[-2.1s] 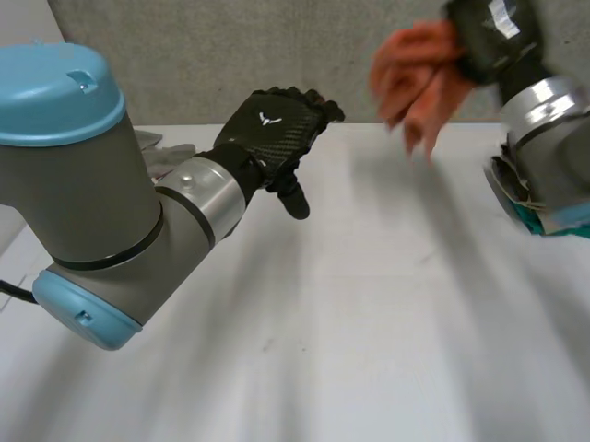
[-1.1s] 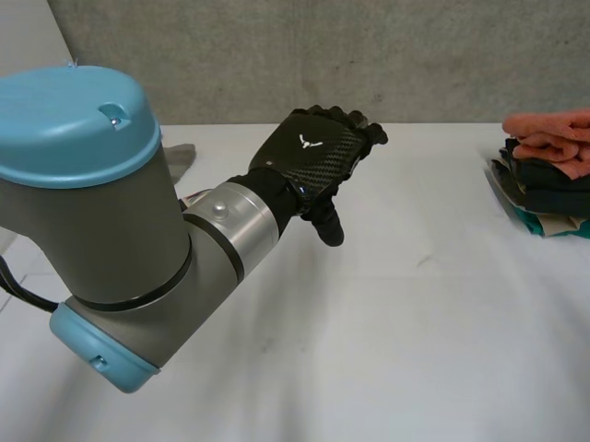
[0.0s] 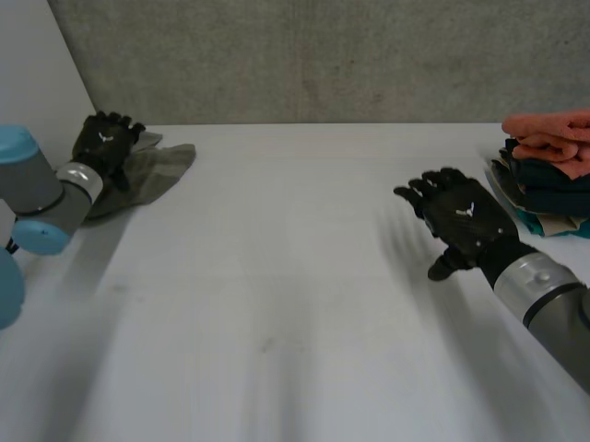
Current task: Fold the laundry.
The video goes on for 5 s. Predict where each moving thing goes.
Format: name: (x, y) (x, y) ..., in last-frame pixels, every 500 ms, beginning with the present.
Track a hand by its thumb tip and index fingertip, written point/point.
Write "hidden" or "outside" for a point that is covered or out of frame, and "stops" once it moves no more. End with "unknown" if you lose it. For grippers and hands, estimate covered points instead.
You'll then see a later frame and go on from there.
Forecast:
grey towel: (132, 175) (129, 166) (178, 196) (226, 226) (275, 256) (285, 247) (289, 231) (313, 119) (290, 244) (287, 244) (284, 243)
left robot hand: (124, 189)/(141, 128) (132, 182)/(139, 155) (161, 207)/(183, 172) (190, 233)/(228, 188) (219, 258)/(272, 205) (232, 200)/(258, 169) (213, 189)/(227, 156) (218, 82)/(228, 56) (245, 284)/(261, 254) (236, 241)/(254, 212) (226, 197)/(247, 170)
right robot hand: (433, 274)/(397, 191) (440, 289)/(405, 205) (397, 311)/(352, 230) (354, 332)/(300, 254) (311, 354)/(248, 278) (348, 257)/(316, 215) (438, 206)/(418, 171) (436, 82)/(426, 50) (421, 247)/(400, 212) (436, 241)/(414, 205) (452, 235)/(429, 198)

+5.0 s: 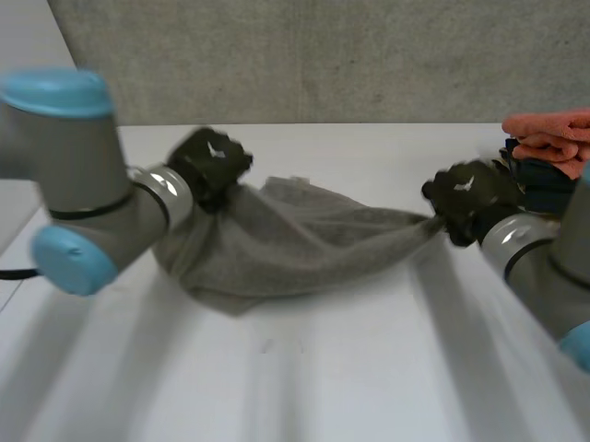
grey towel: (284, 243) (291, 228) (298, 213) (305, 199) (310, 190) (314, 180) (318, 201) (309, 134) (309, 175) (327, 210) (312, 210)
left robot hand: (226, 197)/(247, 170) (222, 197)/(240, 170) (217, 198)/(232, 170) (205, 192)/(217, 164) (161, 165)/(172, 135) (117, 137)/(126, 105) (90, 131)/(103, 97) (171, 32)/(180, 7) (181, 187)/(194, 157) (168, 238)/(187, 189) (150, 212)/(168, 166)
right robot hand: (452, 235)/(429, 198) (433, 227)/(411, 192) (414, 220)/(393, 186) (406, 208)/(386, 175) (447, 181)/(423, 145) (488, 154)/(459, 115) (518, 138)/(482, 99) (464, 32)/(456, 5) (433, 212)/(413, 177) (454, 239)/(419, 180) (442, 256)/(395, 215)

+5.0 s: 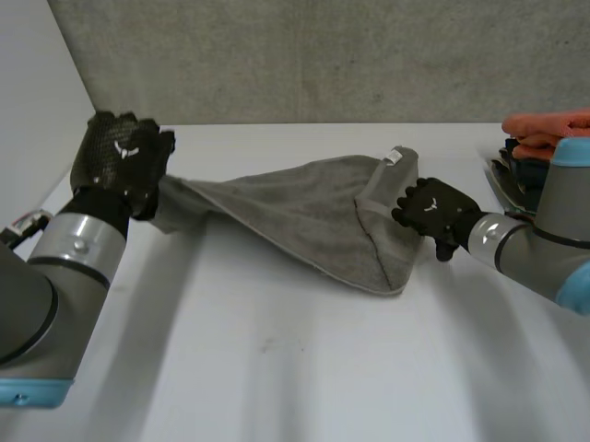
grey towel: (312, 210) (281, 196) (273, 195) (265, 193) (340, 282) (333, 104) (315, 153) (323, 256) (333, 280) (336, 261) (344, 259)
left robot hand: (150, 212)/(168, 166) (155, 143)/(171, 97) (151, 141)/(168, 94) (147, 140)/(164, 92) (128, 205)/(144, 169) outside (164, 243)/(177, 212) (146, 299)/(168, 264) (154, 309)/(182, 261) (189, 263)/(215, 197) (191, 242)/(215, 161)
right robot hand: (442, 256)/(395, 215) (422, 266)/(390, 220) (408, 239)/(382, 203) (395, 212)/(374, 186) (511, 212)/(481, 184) outside (450, 247)/(428, 216) (494, 278)/(471, 252) (514, 294)/(489, 257) (499, 285)/(472, 227) (481, 256)/(452, 198)

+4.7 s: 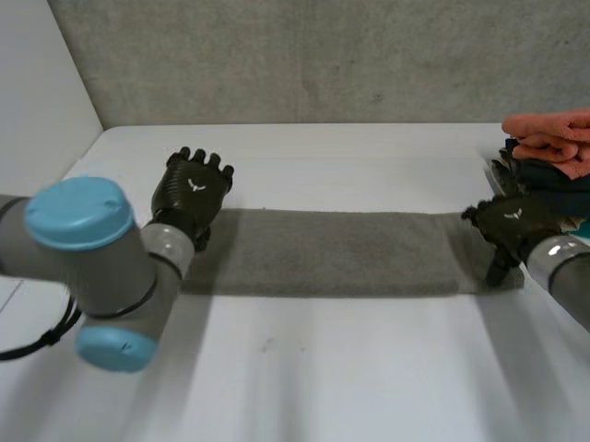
grey towel: (336, 253) (348, 262) (348, 267) (328, 264) (332, 271) (312, 275) (310, 277) (311, 278) (312, 278) (312, 279) (379, 206)
left robot hand: (203, 245)/(229, 171) (183, 240)/(206, 155) (169, 240)/(189, 146) (190, 252)/(215, 160) (220, 251)/(250, 157) (230, 215)/(260, 116) (261, 299)/(275, 216) (271, 304)/(283, 228) (274, 281)/(288, 204) (273, 250)/(294, 159) (281, 241)/(310, 145)
right robot hand: (493, 281)/(465, 215) (472, 240)/(444, 187) (409, 233)/(374, 186) (323, 298)/(277, 248) (386, 274)/(359, 235) (352, 252)/(317, 172) (347, 287)/(315, 216) (346, 296)/(316, 228) (350, 296)/(319, 226) (365, 298)/(324, 223) (429, 220)/(394, 160)

